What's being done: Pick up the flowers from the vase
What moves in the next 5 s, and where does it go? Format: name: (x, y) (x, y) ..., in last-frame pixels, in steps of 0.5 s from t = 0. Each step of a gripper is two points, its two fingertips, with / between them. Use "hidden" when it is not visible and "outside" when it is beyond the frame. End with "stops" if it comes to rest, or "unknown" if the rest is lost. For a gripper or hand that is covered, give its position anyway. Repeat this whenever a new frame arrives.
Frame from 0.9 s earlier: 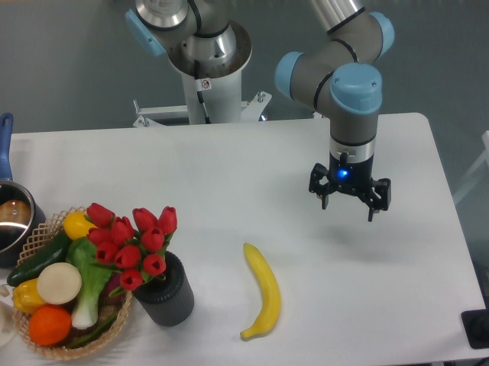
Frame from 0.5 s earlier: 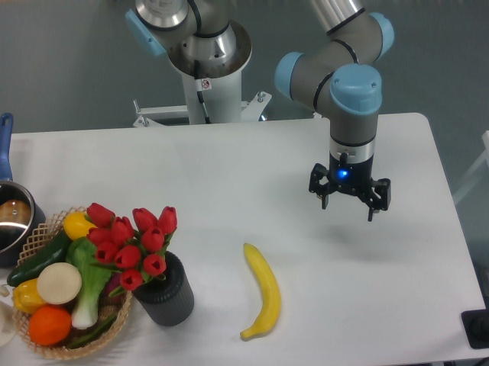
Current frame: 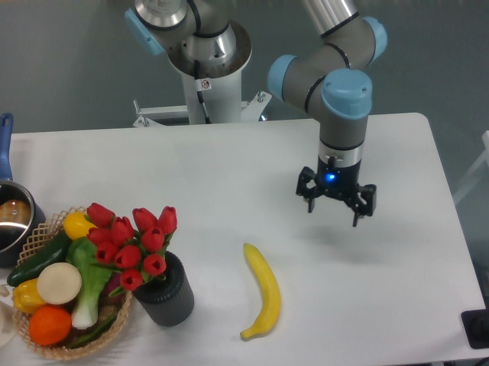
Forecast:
red tulip bouquet: (136, 252) (136, 252) (130, 250) (125, 248) (121, 246) (123, 242) (127, 225) (138, 205) (168, 179) (252, 191) (318, 215)
gripper: (358, 218)/(317, 207) (297, 249)/(256, 227) (220, 256)/(185, 222) (164, 259)/(136, 220) (135, 252)/(135, 252) (137, 248)/(137, 248) (140, 235)/(140, 235) (148, 223)/(148, 223) (169, 196)/(169, 196) (250, 190)/(250, 190) (331, 221)/(331, 221)

